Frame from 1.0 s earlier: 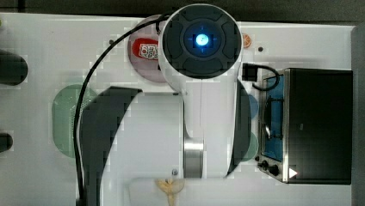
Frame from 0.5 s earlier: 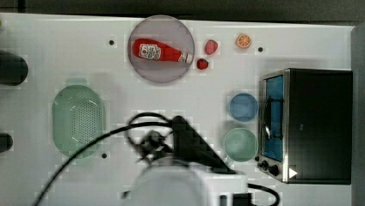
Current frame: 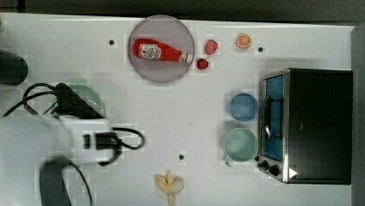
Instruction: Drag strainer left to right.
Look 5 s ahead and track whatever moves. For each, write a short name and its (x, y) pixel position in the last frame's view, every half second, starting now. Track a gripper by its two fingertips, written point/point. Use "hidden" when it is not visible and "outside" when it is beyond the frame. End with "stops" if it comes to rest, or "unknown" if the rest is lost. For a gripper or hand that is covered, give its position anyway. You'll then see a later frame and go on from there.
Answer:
green oval strainer: (79, 121) (79, 121) (79, 121) (81, 124) (95, 123) (108, 123) (127, 123) (150, 119) (182, 122) (197, 122) (197, 122)
gripper: (113, 143)/(86, 119) (82, 155)/(71, 131) (76, 142)/(73, 117) (99, 145)/(97, 121) (115, 133)/(115, 111) (124, 141)/(126, 119) (141, 138)/(143, 115) (166, 134)/(167, 111) (194, 138)/(196, 116) (208, 140)/(210, 117) (209, 134)/(206, 111)

